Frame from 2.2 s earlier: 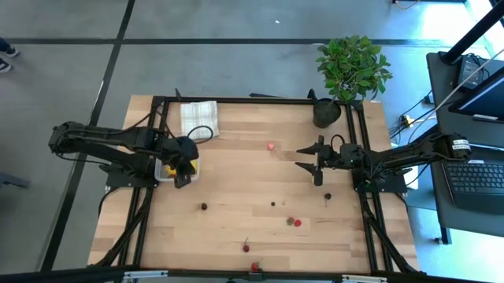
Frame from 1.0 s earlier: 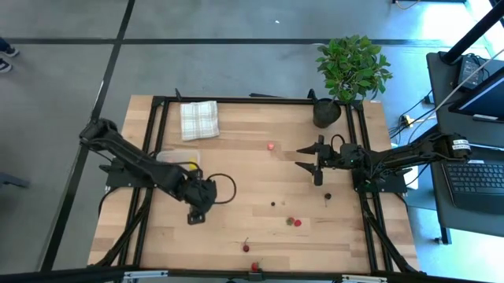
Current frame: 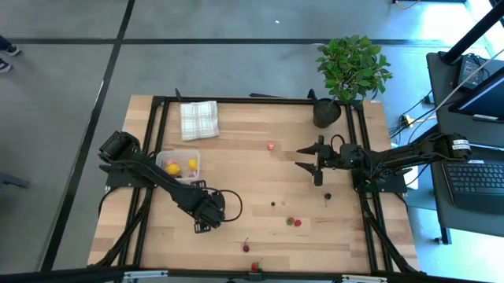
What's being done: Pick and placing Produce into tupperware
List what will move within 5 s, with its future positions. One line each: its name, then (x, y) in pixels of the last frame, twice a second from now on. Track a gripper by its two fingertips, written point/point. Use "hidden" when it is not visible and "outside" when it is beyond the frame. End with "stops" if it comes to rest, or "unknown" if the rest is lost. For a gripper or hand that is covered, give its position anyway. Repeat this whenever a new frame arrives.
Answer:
robot's left gripper: (205, 203)/(206, 213) (203, 201)/(204, 211) (206, 201)/(207, 209) (205, 203)/(206, 209) (202, 205)/(204, 212) (203, 206)/(204, 211) (204, 205)/(205, 210) (196, 190)/(197, 196) (187, 166)/(189, 171) stops

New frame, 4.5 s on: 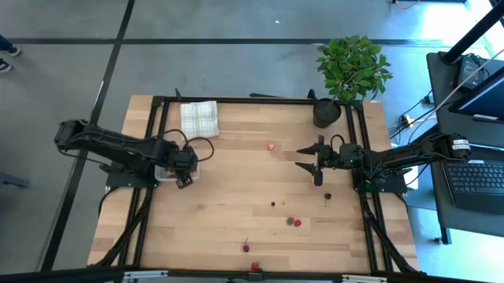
robot's left gripper: (184, 166)/(187, 171) (184, 167)/(186, 172) (184, 166)/(186, 172) (184, 166)/(187, 172) (210, 164)/(211, 171) (233, 188)/(229, 200) (250, 217)/(242, 227) (252, 240)/(243, 248) (253, 247)/(244, 253) stops

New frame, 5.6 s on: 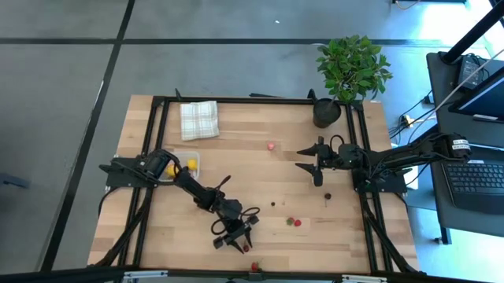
robot's left gripper: (251, 249)/(244, 254) (252, 249)/(245, 253) (248, 251)/(246, 253) (248, 244)/(246, 245) (232, 213)/(231, 215) (203, 163)/(203, 166) (185, 162)/(186, 165) (183, 170)/(184, 172) stops

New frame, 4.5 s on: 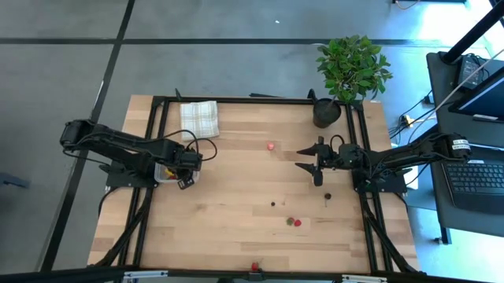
robot's left gripper: (183, 169)/(185, 173) (183, 168)/(185, 173) (189, 165)/(191, 170) (213, 164)/(213, 169) (235, 187)/(232, 195) (254, 217)/(247, 228) (258, 216)/(251, 228) (257, 227)/(248, 235) (261, 247)/(252, 253) (267, 248)/(258, 253) (267, 251)/(258, 256)

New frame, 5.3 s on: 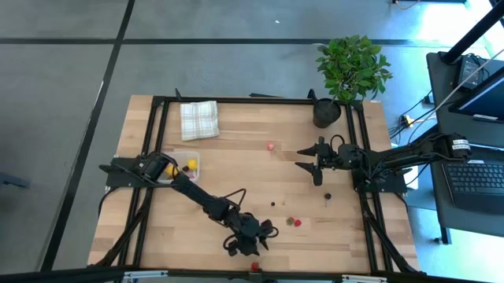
robot's left gripper: (268, 250)/(260, 255) (267, 251)/(259, 257) (267, 256)/(259, 261) (265, 260)/(257, 264) (257, 266)/(256, 266) (256, 266)/(256, 266) (255, 265)/(255, 265) (249, 262)/(249, 262) (245, 261)/(245, 261) (239, 259)/(239, 259) (227, 245)/(227, 245)
robot's right gripper: (295, 163)/(297, 153) (295, 163)/(297, 153) (295, 164)/(297, 153) (296, 165)/(298, 155) (296, 165)/(298, 155) (296, 165)/(298, 155) (303, 191)/(298, 180) (305, 196)/(299, 184) (303, 192)/(298, 179) (303, 191)/(298, 179) (303, 186)/(299, 174)

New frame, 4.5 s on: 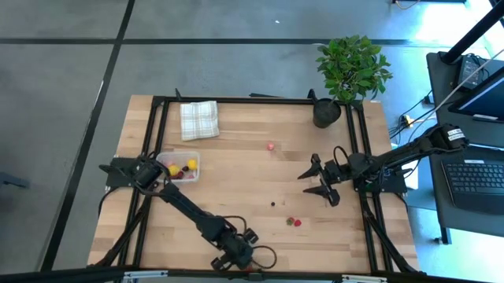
robot's left gripper: (239, 259)/(239, 259) (227, 245)/(227, 245) (220, 198)/(220, 198) (221, 175)/(221, 175) (222, 159)/(223, 166) (222, 157)/(223, 166) (222, 157)/(223, 166) (221, 159)/(222, 167) stops
robot's right gripper: (303, 191)/(298, 179) (303, 186)/(299, 174) (300, 180)/(297, 165) (274, 155)/(276, 142) (265, 158)/(264, 145) (269, 195)/(263, 183) (257, 232)/(249, 220) (255, 249)/(247, 238) (252, 267)/(243, 256) (256, 269)/(249, 259) (255, 265)/(252, 262)

